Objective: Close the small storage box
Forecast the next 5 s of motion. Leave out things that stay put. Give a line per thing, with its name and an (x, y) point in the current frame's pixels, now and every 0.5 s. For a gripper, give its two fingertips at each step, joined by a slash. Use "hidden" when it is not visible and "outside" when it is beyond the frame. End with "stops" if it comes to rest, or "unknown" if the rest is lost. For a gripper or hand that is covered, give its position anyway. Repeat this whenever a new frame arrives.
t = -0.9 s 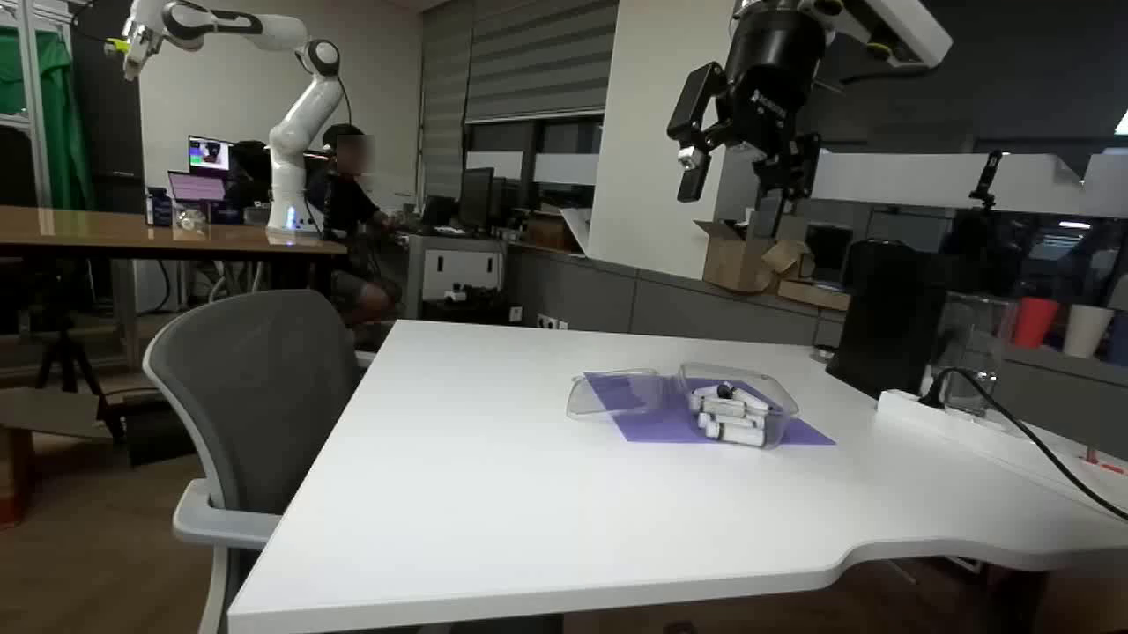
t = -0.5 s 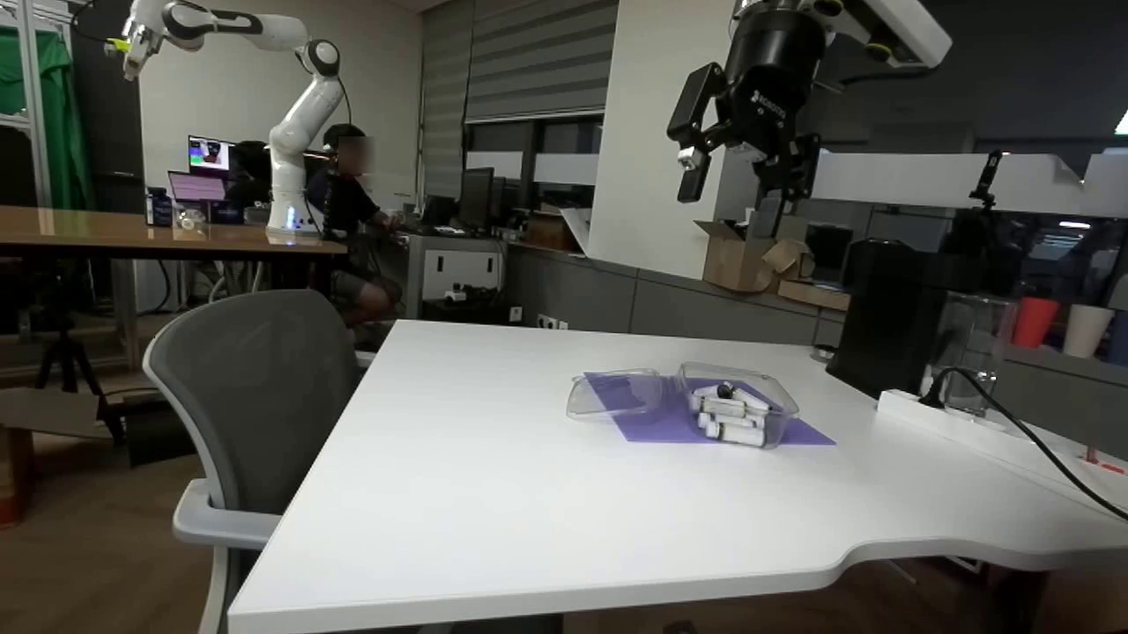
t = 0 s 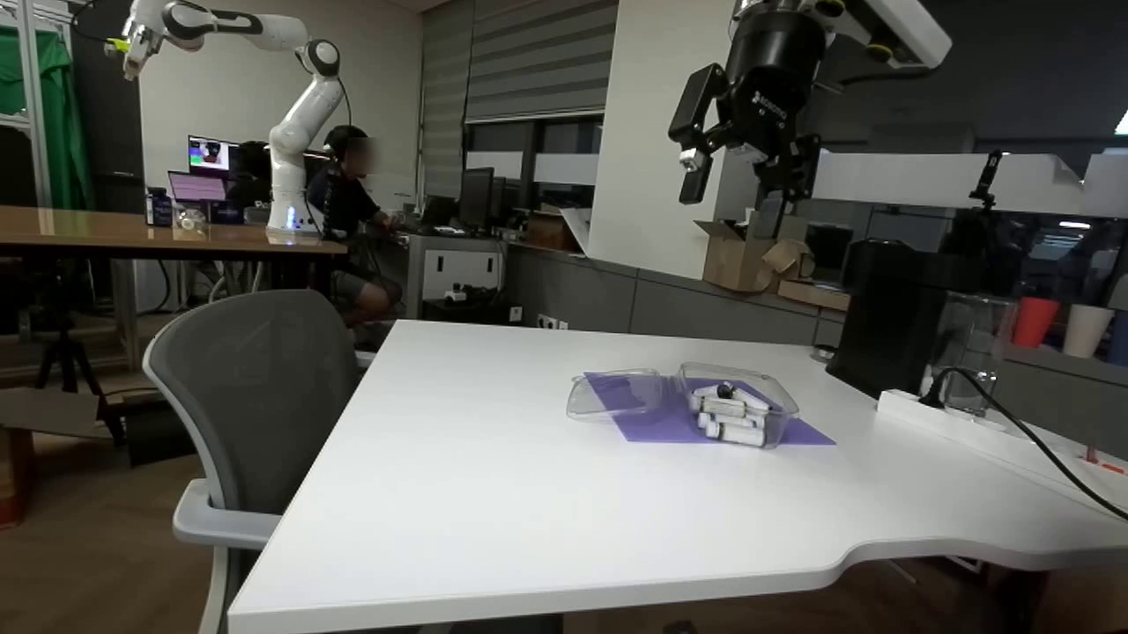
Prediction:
gripper: (761, 236)/(694, 203) (784, 294)/(744, 296) (775, 325)/(775, 361) (764, 327)/(767, 365) (758, 325)/(762, 364) (704, 336)/(716, 383) (652, 365)/(668, 418) (615, 373)/(634, 426) (592, 364)/(613, 418) (589, 340)/(614, 391) (594, 292)/(620, 341)

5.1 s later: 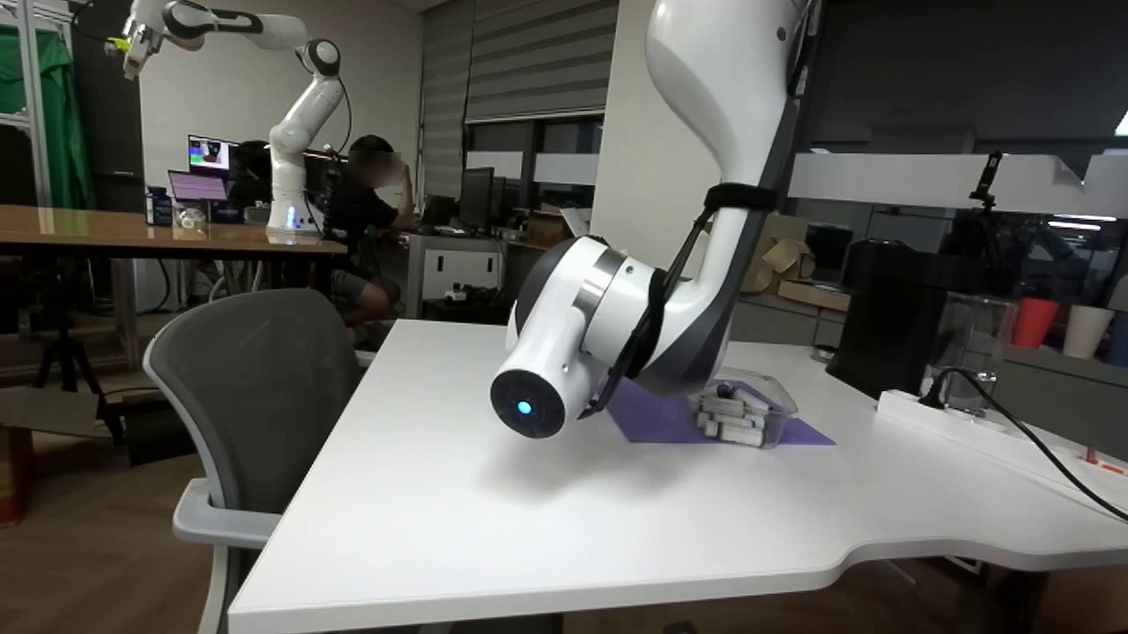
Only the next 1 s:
clear plastic lid: hidden (679, 336) (713, 367)
gripper: (595, 286)/(622, 335) (658, 266)/(687, 314) (777, 282)/(803, 329)

